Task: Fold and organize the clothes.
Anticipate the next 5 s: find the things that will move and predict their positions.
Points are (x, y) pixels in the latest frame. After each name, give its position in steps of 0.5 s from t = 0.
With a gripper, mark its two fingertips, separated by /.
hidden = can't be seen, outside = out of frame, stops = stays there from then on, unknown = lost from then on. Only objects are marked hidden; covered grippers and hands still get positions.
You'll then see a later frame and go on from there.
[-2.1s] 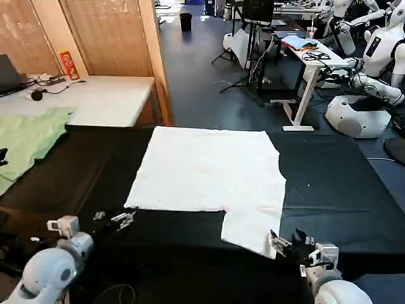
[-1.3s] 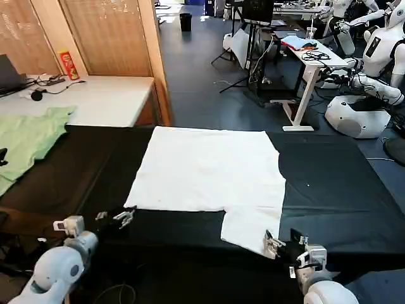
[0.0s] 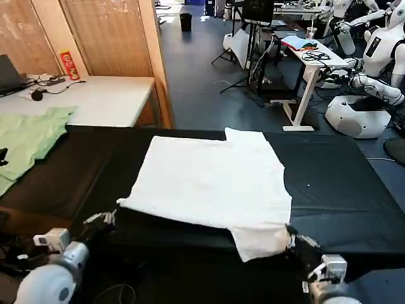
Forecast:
white T-shirt with logo: (215, 186) (213, 172) (213, 169) (213, 169) (213, 169) (213, 170) (211, 175) (211, 191) stops
robot's left gripper: (121, 201)/(121, 201) (129, 175)/(129, 175) (138, 169)/(140, 169) (126, 174)/(145, 174) (129, 191)/(145, 191) (136, 194)/(137, 194) (130, 201)/(130, 201) (125, 225)/(126, 225) (107, 232)/(130, 233) (109, 172)/(131, 172) (132, 144)/(150, 143)
robot's right gripper: (286, 210)/(286, 210) (284, 183)/(284, 183) (276, 173)/(277, 172) (270, 190)/(290, 186) (277, 201)/(295, 199) (284, 203)/(286, 203) (290, 215)/(292, 215) (291, 228)/(292, 228) (282, 225)/(306, 220) (279, 160)/(301, 157) (260, 139)/(278, 138)

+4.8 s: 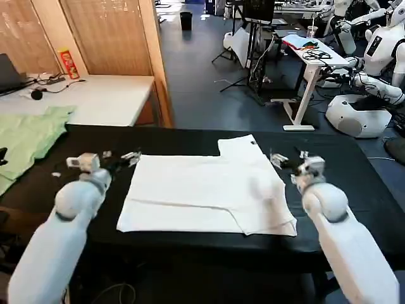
white T-shirt with logo: (210, 193) (210, 193) (210, 193) (210, 193) (210, 192) (209, 191) (208, 198) (208, 205) (209, 206) stops
robot's left gripper: (124, 146)/(144, 146) (139, 150)/(156, 150) (139, 154)/(156, 153) (145, 157)/(149, 156) (147, 155)/(150, 155) (139, 150)/(143, 150) (130, 165)/(133, 166) (133, 186)/(137, 187) (127, 195)/(131, 196) (117, 202)/(138, 206) (111, 199)/(133, 201)
robot's right gripper: (269, 142)/(289, 140) (252, 141)/(269, 140) (250, 147)/(267, 146) (253, 148)/(262, 148) (258, 145)/(260, 145) (268, 140)/(269, 139) (279, 163)/(280, 162) (276, 192)/(277, 191) (280, 197)/(281, 196) (278, 203)/(282, 202) (281, 186)/(303, 182)

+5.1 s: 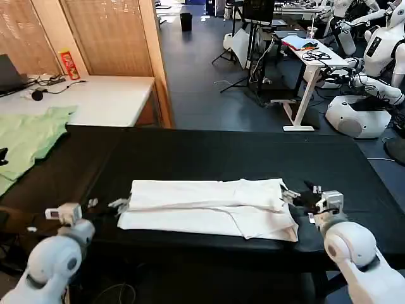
white T-shirt with logo: (208, 208) (208, 208) (208, 208) (208, 207) (207, 207) (206, 206) (206, 206) (201, 205) (189, 204) (174, 202) (192, 203)
robot's left gripper: (112, 194)/(133, 194) (129, 180)/(148, 177) (136, 182)/(140, 181) (136, 177)/(139, 177) (118, 167)/(137, 165) (121, 188)/(140, 185) (128, 198)/(140, 196) (139, 198)/(139, 198) (105, 185)/(105, 185) (125, 184)/(125, 184) (193, 188)/(193, 188)
robot's right gripper: (282, 179)/(303, 176) (274, 175)/(294, 174) (277, 178)/(286, 178) (276, 178)/(281, 177) (271, 176)/(292, 175) (269, 177)/(290, 175) (268, 176)/(289, 174) (267, 177)/(288, 175) (266, 177)/(288, 175) (266, 181)/(288, 179) (274, 187)/(297, 186)

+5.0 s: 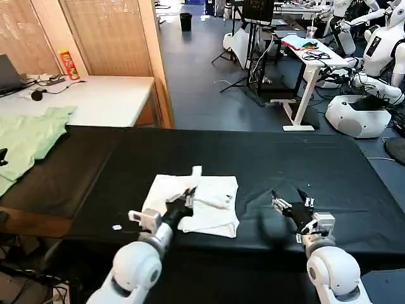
robot's left gripper: (193, 188)/(193, 188) (220, 189)/(220, 189) (212, 189)/(234, 192) (215, 180)/(237, 182) (176, 186)/(197, 188) (173, 191)/(194, 193) (173, 193)/(194, 195) (173, 193)/(195, 196) (169, 190)/(190, 191) (160, 188)/(177, 184) (167, 195)/(168, 195)
robot's right gripper: (274, 187)/(297, 186) (271, 188)/(293, 187) (266, 188)/(288, 187) (247, 188)/(268, 183) (222, 212)/(242, 202) (216, 229)/(234, 215) (212, 233)/(226, 220) (220, 228)/(223, 225) (226, 237)/(245, 225) (232, 223)/(254, 214) (233, 217)/(256, 209)

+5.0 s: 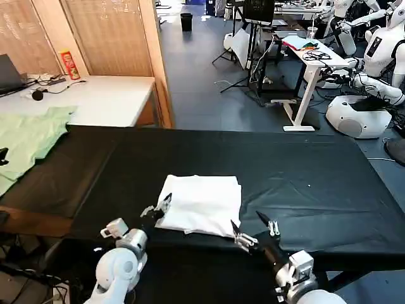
white T-shirt with logo: (198, 205) (182, 202) (105, 184) (111, 191) (174, 199) (176, 203) (176, 203) (176, 203) (176, 203) (178, 203) (188, 201)
robot's left gripper: (167, 195)/(168, 195) (160, 195)/(160, 195) (92, 172)/(92, 172) (120, 172)/(120, 172) (183, 183)/(205, 189) (173, 177)/(196, 182) (161, 179)/(184, 183) (151, 179)/(174, 183) (151, 181)/(174, 185) (149, 182)/(173, 186) (143, 186)/(166, 188)
robot's right gripper: (233, 217)/(256, 209) (236, 213)/(259, 205) (236, 214)/(258, 207) (238, 218)/(260, 211) (226, 223)/(247, 217) (211, 211)/(230, 208) (215, 205)/(217, 205) (225, 204)/(226, 204) (209, 208)/(228, 206) (215, 207)/(217, 207) (234, 192)/(252, 189)

